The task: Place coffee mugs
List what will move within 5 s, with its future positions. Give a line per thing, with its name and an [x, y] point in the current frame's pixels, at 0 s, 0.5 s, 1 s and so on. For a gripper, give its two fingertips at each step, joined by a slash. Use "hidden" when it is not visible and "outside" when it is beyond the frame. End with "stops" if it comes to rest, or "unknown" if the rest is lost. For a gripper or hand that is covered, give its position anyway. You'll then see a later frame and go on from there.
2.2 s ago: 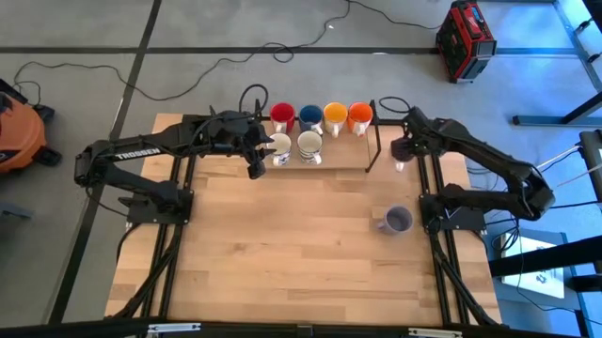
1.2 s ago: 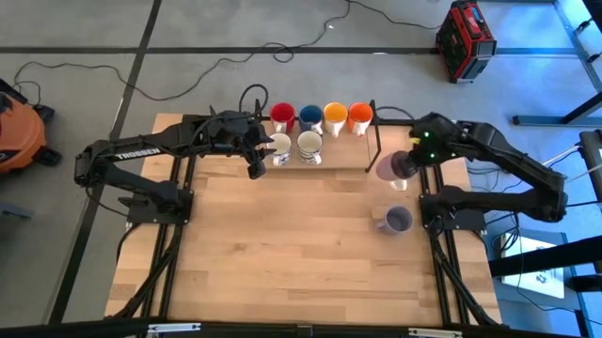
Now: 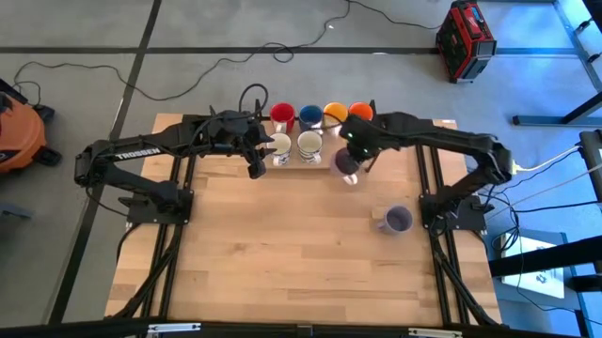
mauve mug: [344, 164] [340, 156] [334, 151] [330, 150] [330, 150] [330, 148] [328, 145] stops
robot's left gripper: [274, 141]/[277, 149] [274, 141]/[277, 149] [274, 141]/[277, 149] [274, 141]/[277, 149] [274, 141]/[277, 149] [274, 141]/[277, 149] [274, 141]/[277, 149] [274, 141]/[277, 149] [274, 139]/[276, 147] [274, 140]/[276, 148] [282, 156]/[284, 164]
robot's right gripper: [354, 155]/[354, 154] [351, 147]/[351, 147] [342, 145]/[342, 145] [336, 144]/[337, 144] [340, 145]/[340, 144] [339, 141]/[341, 140] [335, 139]/[340, 136] [354, 136]/[358, 132] [343, 147]/[347, 143] [347, 152]/[351, 147] [368, 185]/[373, 180]

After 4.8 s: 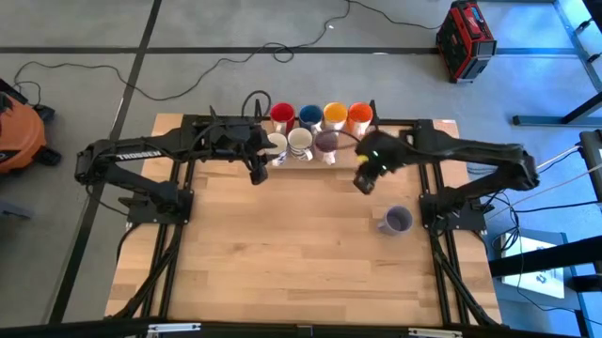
lavender-gray mug: [396, 221] [396, 221] [396, 221] [396, 221] [396, 221] [396, 221] [392, 220] [384, 223] [378, 219] [373, 215] [373, 215]
robot's left gripper: [277, 147]/[279, 156] [289, 167]/[290, 175] [294, 177]/[296, 185] [285, 193]/[286, 201] [279, 193]/[280, 201] stops
robot's right gripper: [356, 171]/[359, 166] [386, 204]/[394, 193] [401, 223]/[409, 212] [404, 233]/[412, 224] [408, 224]/[420, 219] [404, 213]/[418, 211] [403, 211]/[407, 210] [394, 214]/[394, 214] [381, 205]/[381, 204] [377, 203]/[377, 202] [374, 208]/[377, 199]

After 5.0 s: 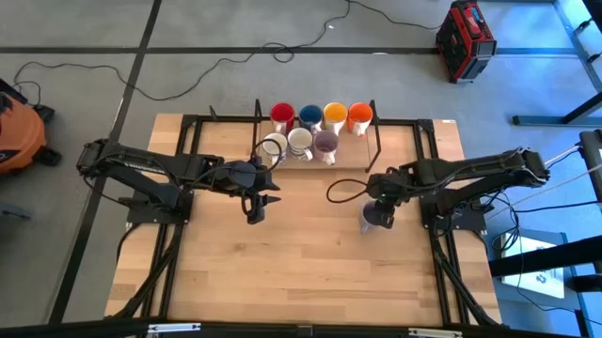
lavender-gray mug: [373, 215] [373, 215] [373, 215] [373, 215] [373, 215] [365, 180] [359, 156] [356, 150] stops
robot's right gripper: [374, 208]/[377, 199] [372, 227]/[373, 216] [373, 230]/[374, 219] [374, 229]/[375, 219] [374, 229]/[374, 228] [359, 198]/[359, 198] [360, 168]/[360, 168] [361, 159]/[360, 159] [358, 160]/[358, 160] [357, 158]/[357, 157] [360, 158]/[358, 150]

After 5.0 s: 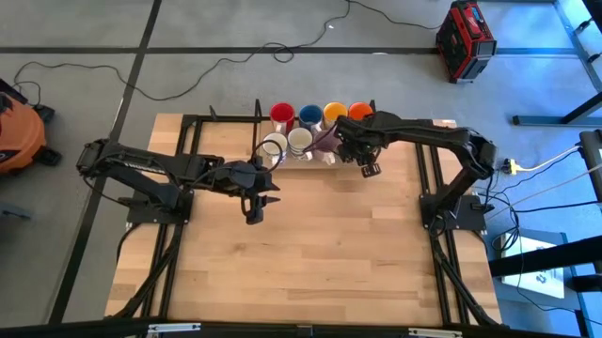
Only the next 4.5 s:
robot's left gripper: [280, 190]/[280, 199] [280, 190]/[280, 198] [274, 187]/[273, 192] [251, 182]/[251, 184] [250, 175]/[250, 177] [245, 181]/[245, 183] [238, 181]/[238, 182] [235, 180]/[235, 182] [239, 185]/[239, 186] [239, 184]/[239, 185]
robot's right gripper: [360, 158]/[358, 150] [359, 160]/[357, 150] [341, 177]/[341, 166] [355, 178]/[355, 178] [373, 172]/[373, 170] [376, 183]/[376, 181] stops

